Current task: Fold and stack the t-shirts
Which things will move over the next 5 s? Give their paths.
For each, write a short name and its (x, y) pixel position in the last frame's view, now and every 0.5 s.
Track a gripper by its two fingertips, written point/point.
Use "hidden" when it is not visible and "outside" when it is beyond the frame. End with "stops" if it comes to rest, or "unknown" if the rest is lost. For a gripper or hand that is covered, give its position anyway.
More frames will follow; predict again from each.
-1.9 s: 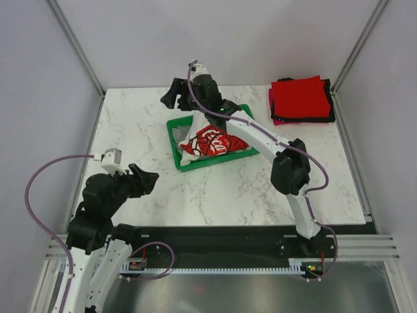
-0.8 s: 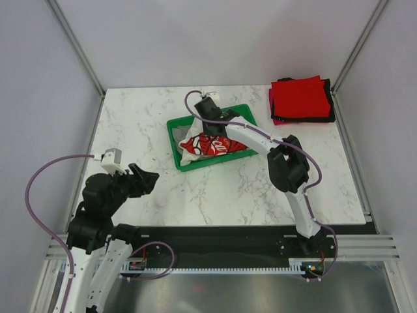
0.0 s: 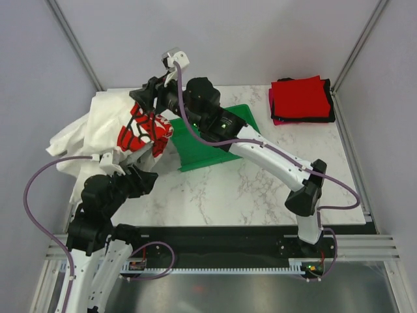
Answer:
white t-shirt with red Coca-Cola print: (114, 136) (128, 179) (130, 188) (130, 188) (130, 188) (118, 135) (134, 118) (117, 120) (112, 131) (116, 126) (115, 139)
grey t-shirt: (130, 151) (121, 183) (119, 190) (119, 190) (119, 190) (119, 190) (119, 191) (117, 192) (117, 192) (160, 203) (198, 138)
robot's left gripper: (143, 175)/(156, 173) (143, 175)/(156, 173) (142, 176)/(158, 170) (124, 179)/(137, 169) (138, 169)/(139, 167) (111, 91)/(111, 91) (73, 27)/(73, 27) (87, 58)/(87, 58) (67, 62)/(67, 62) (71, 50)/(71, 50) (73, 82)/(73, 82)
robot's right gripper: (131, 92)/(143, 85) (173, 135)/(193, 131) (197, 158)/(219, 153) (207, 188)/(227, 183) (208, 193)/(228, 188) (211, 196)/(230, 192) (192, 203)/(210, 195) (125, 201)/(142, 189) (133, 193)/(136, 190) (184, 196)/(184, 196) (205, 89)/(205, 89)

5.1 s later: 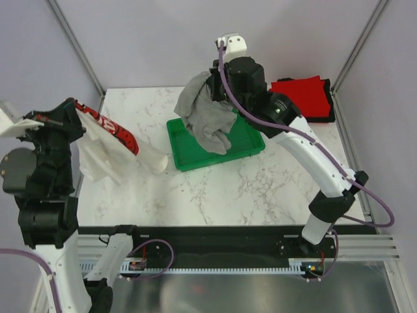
white t-shirt with red Coca-Cola print: (114, 145) (120, 191) (137, 193) (140, 196) (140, 195) (140, 195) (164, 181) (231, 142) (251, 147) (251, 153) (249, 153)
grey t-shirt: (206, 113) (210, 136) (213, 135) (211, 133) (188, 119) (122, 105) stops
green plastic bin: (216, 137) (216, 137) (216, 137) (212, 136) (187, 121) (123, 107) stops
robot's left gripper: (70, 97)/(70, 97) (108, 138)/(108, 138) (136, 161)/(136, 161) (143, 176)/(143, 176) (144, 185)/(144, 185) (145, 185)/(145, 185) (160, 148)/(160, 148) (158, 87)/(159, 88) (162, 167)/(176, 164) (156, 176)/(172, 175) (156, 180)/(172, 180)
robot's right gripper: (209, 79)/(209, 79) (212, 134)/(229, 129) (250, 122)/(269, 122) (253, 140)/(255, 140) (219, 130)/(223, 131) (165, 127)/(179, 130) (230, 88)/(247, 92) (259, 112)/(278, 115) (268, 137)/(289, 142) (258, 174)/(279, 179) (274, 179)/(277, 180)

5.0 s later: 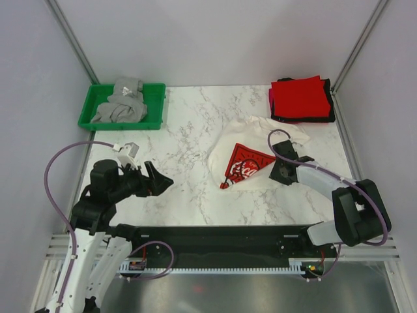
white t-shirt with red Coca-Cola print: (251, 153) (229, 144) (199, 179) (197, 185) (197, 185) (196, 186) (196, 186) (208, 154) (229, 143) (225, 188) (225, 188)
robot's left gripper: (156, 180)/(172, 180) (156, 181)/(172, 180) (156, 181)/(172, 181) (164, 179)/(176, 177) (167, 171)/(177, 168) (169, 163)/(180, 160) (180, 160)/(180, 160) (160, 104)/(160, 104) (126, 136)/(136, 136) (137, 178)/(153, 169) (150, 171)/(162, 162)
robot's right gripper: (273, 178)/(279, 181) (226, 98)/(226, 98) (249, 123)/(249, 123) (275, 160)/(275, 160) (271, 164)/(271, 164) (268, 166)/(268, 166) (267, 168)/(267, 168) (297, 114)/(297, 114) (342, 135)/(348, 145) (293, 158)/(307, 174) (256, 162)/(274, 170)

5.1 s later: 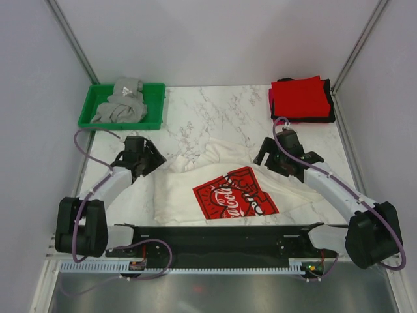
white t-shirt with red Coca-Cola print: (225, 188) (225, 188) (225, 188) (225, 188) (225, 188) (225, 188) (225, 188) (227, 185) (236, 177) (237, 172) (233, 162)
robot's left gripper: (154, 167)/(165, 159) (175, 155)/(184, 151) (179, 156)/(187, 154) (180, 156)/(184, 155) (180, 156)/(180, 156) (167, 166)/(167, 166) (167, 163)/(167, 163) (167, 163)/(167, 163) (143, 138)/(143, 138) (124, 134)/(124, 134) (52, 123)/(52, 123)
robot's right gripper: (254, 161)/(273, 169) (252, 163)/(271, 170) (252, 164)/(270, 171) (252, 165)/(270, 172) (254, 152)/(272, 159) (244, 152)/(259, 154) (250, 154)/(257, 154) (257, 152)/(257, 152) (319, 125)/(319, 125) (326, 126)/(326, 126) outside

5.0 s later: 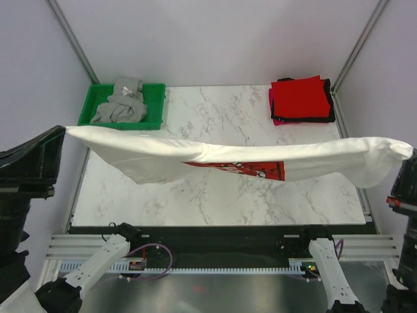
white t-shirt with red Coca-Cola print: (235, 158) (218, 208) (233, 183) (223, 170) (222, 164) (222, 157) (222, 153) stops
robot's left gripper: (60, 123)/(60, 123) (0, 107)/(0, 107) (156, 41)/(156, 41) (169, 110)/(186, 103) (169, 170)/(187, 165) (169, 159)/(185, 152) (160, 143)/(178, 137) (167, 207)/(185, 202) (167, 224)/(184, 217) (179, 218)/(179, 218) (180, 211)/(180, 211)
robot's right gripper: (416, 145)/(416, 145) outside (321, 104)/(321, 104) (292, 126)/(312, 135) (254, 161)/(274, 166) (248, 151)/(267, 154) (248, 130)/(268, 134) (268, 156)/(288, 163) (272, 166)/(292, 175) (282, 167)/(301, 179) (293, 179)/(304, 192)

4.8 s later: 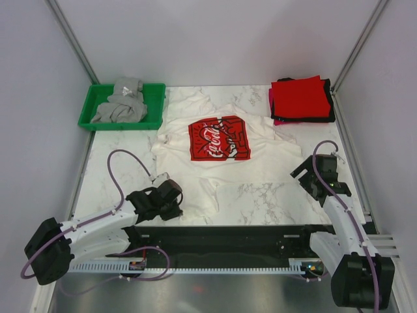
white t-shirt with red Coca-Cola print: (222, 153) (222, 153) (222, 153) (221, 154) (219, 157) (218, 154) (222, 149) (226, 158) (228, 165) (229, 163) (230, 161)
robot's left gripper: (181, 213)/(181, 213) (179, 210)/(179, 210) (178, 208)/(178, 208) (170, 192)/(170, 192) (147, 178)/(147, 178) (161, 161)/(161, 161) (124, 148)/(124, 148) (136, 178)/(136, 178) (158, 180)/(158, 180) (161, 150)/(161, 150) (168, 137)/(171, 137)
robot's right gripper: (292, 173)/(307, 188) (296, 176)/(303, 184) (300, 179)/(300, 179) (304, 176)/(304, 176) (310, 178)/(310, 178) (293, 180)/(293, 180) (316, 146)/(316, 146) (305, 186)/(305, 186) (304, 183)/(304, 183) (299, 178)/(299, 178) (302, 173)/(302, 173)

